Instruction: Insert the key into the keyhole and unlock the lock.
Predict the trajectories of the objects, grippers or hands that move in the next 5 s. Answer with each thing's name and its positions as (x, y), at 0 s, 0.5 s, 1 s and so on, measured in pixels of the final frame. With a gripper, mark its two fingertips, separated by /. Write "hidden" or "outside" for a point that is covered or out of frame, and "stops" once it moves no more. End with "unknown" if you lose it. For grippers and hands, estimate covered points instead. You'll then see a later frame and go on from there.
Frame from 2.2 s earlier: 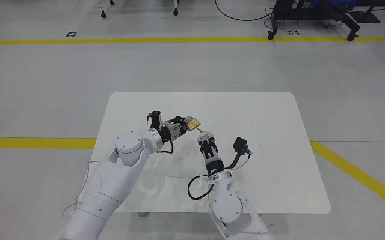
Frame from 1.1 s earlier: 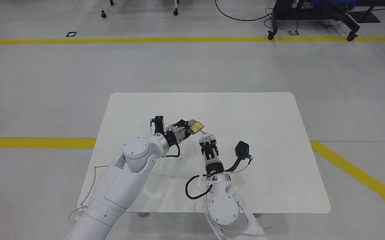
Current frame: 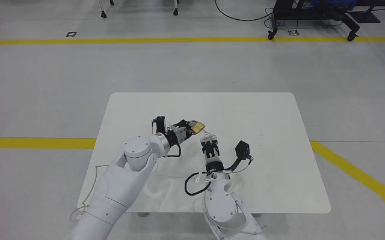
brass padlock: (197, 127) (197, 127) (198, 128) (198, 133) (195, 135) (196, 136) (196, 137) (196, 138) stops
small silver key: (207, 134) (208, 134) (208, 135) (208, 139) (205, 146) stops
robot's left gripper: (197, 123)/(197, 122) (198, 124)/(198, 123) (198, 124)/(198, 124) (197, 131)/(197, 131) (196, 132)/(196, 132) (198, 133)/(198, 133) (198, 134)/(198, 134) stops
robot's right gripper: (207, 134)/(207, 134) (204, 135)/(204, 135) (209, 135)/(209, 135) (209, 141)/(209, 141) (202, 149)/(202, 149) (202, 146)/(202, 146) (202, 146)/(202, 146) (201, 146)/(201, 146) (202, 146)/(202, 146) (201, 140)/(204, 153) (206, 146)/(206, 147)

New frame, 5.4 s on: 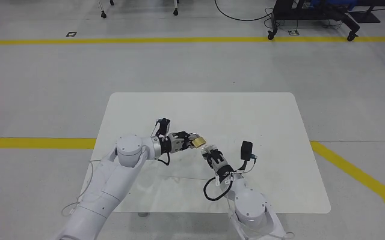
brass padlock: (197, 140) (195, 131) (195, 127) (192, 131) (197, 140) (199, 144) (196, 138) (195, 137) (196, 137) stops
small silver key: (203, 148) (202, 137) (203, 134) (199, 140) (203, 149) (205, 153) (202, 146) (202, 145) (203, 144) stops
robot's left gripper: (199, 138)/(199, 138) (195, 127)/(195, 127) (195, 122)/(195, 122) (191, 124)/(191, 124) (199, 135)/(199, 135) (202, 140)/(202, 140) (196, 133)/(197, 133) (193, 130)/(193, 130) (196, 130)/(196, 130) stops
robot's right gripper: (206, 145)/(206, 146) (205, 140)/(206, 150) (204, 139)/(203, 163) (208, 155)/(206, 163) (202, 160)/(202, 161) (203, 160)/(203, 160) (205, 157)/(205, 164) (208, 143)/(205, 169) (201, 146)/(199, 156) (205, 143)/(202, 152) (203, 147)/(203, 147)

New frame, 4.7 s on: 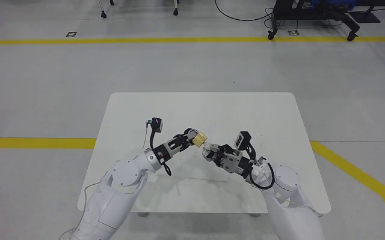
brass padlock: (198, 138) (198, 138) (194, 138) (196, 139) (199, 142) (202, 146) (202, 145) (193, 158) stops
small silver key: (205, 145) (206, 144) (202, 144) (204, 146) (207, 149) (212, 152) (214, 149) (199, 164) stops
robot's left gripper: (197, 132)/(197, 132) (197, 132)/(197, 132) (192, 132)/(192, 131) (195, 133)/(195, 133) (198, 135)/(198, 135) (199, 139)/(199, 139) (197, 139)/(197, 139) (191, 154)/(192, 154) (190, 154)/(192, 154) (154, 136)/(180, 137) (124, 128)/(148, 122)
robot's right gripper: (204, 145)/(203, 147) (206, 147)/(206, 148) (211, 145)/(211, 146) (204, 142)/(201, 154) (206, 148)/(206, 148) (211, 150)/(211, 151) (214, 149)/(214, 149) (235, 129)/(220, 163) stops

